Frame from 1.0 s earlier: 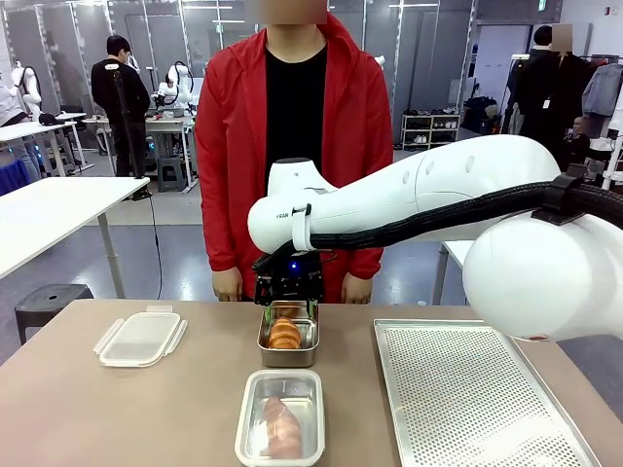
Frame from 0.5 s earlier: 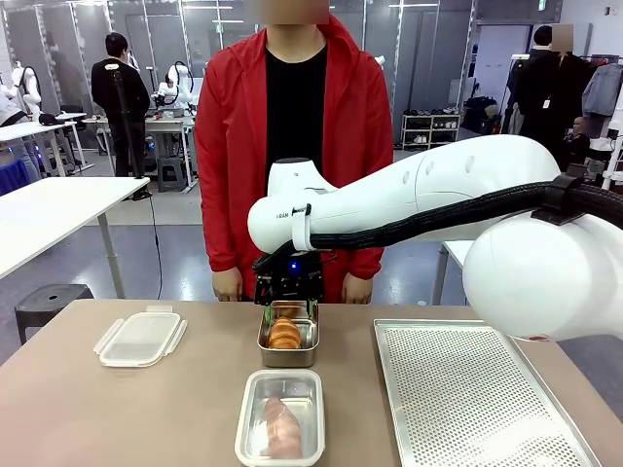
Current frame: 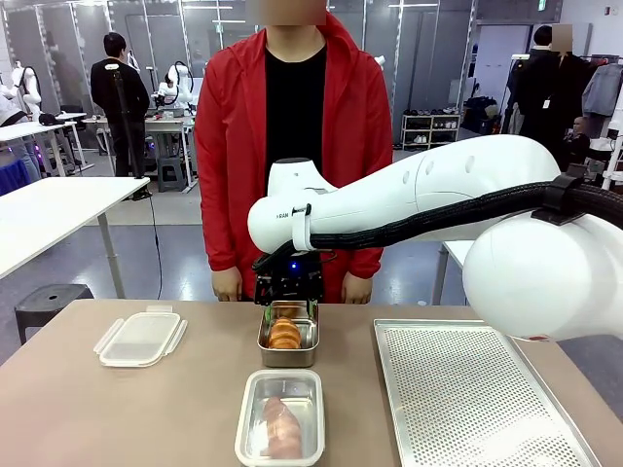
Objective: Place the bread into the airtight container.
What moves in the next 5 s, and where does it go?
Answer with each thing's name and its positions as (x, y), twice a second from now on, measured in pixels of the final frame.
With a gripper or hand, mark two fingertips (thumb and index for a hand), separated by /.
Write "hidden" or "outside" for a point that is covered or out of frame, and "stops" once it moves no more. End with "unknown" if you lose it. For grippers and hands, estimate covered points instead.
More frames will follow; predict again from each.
translucent plastic lid: (141, 339) (141, 339) (141, 339) (142, 338) (291, 288) (288, 316) (287, 322) stops
human hand on the left: (239, 300)/(234, 306) (237, 298)/(231, 305) (205, 319)/(191, 323) (194, 316)/(172, 325) (255, 280)/(247, 292) (265, 307)/(247, 317) (266, 312)/(248, 322) (266, 312)/(249, 321) (268, 309)/(251, 320) (267, 316)/(255, 328) (269, 324)/(256, 342)
human hand on the right: (343, 302)/(349, 307) (340, 302)/(347, 307) (328, 289)/(326, 294) (316, 277)/(309, 283) (317, 285)/(332, 297) (312, 311)/(330, 324) (312, 317)/(329, 330) (312, 317)/(327, 333) (314, 313)/(329, 330) (313, 317)/(324, 334) (305, 309)/(316, 329)
robot's right gripper: (308, 314)/(270, 318) (321, 287)/(283, 291) (377, 252)/(335, 252) (490, 233)/(443, 230) (603, 200)/(539, 207) stops

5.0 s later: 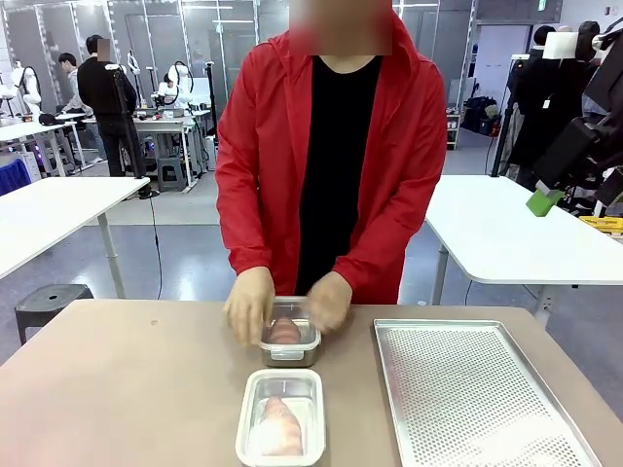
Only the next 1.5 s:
human hand on the left: (269, 324)/(256, 342) (270, 334)/(259, 347) (263, 320)/(253, 326) (250, 291)/(240, 292)
human hand on the right: (305, 309)/(316, 329) (292, 292)/(297, 311) (320, 280)/(324, 294) (375, 278)/(382, 285)

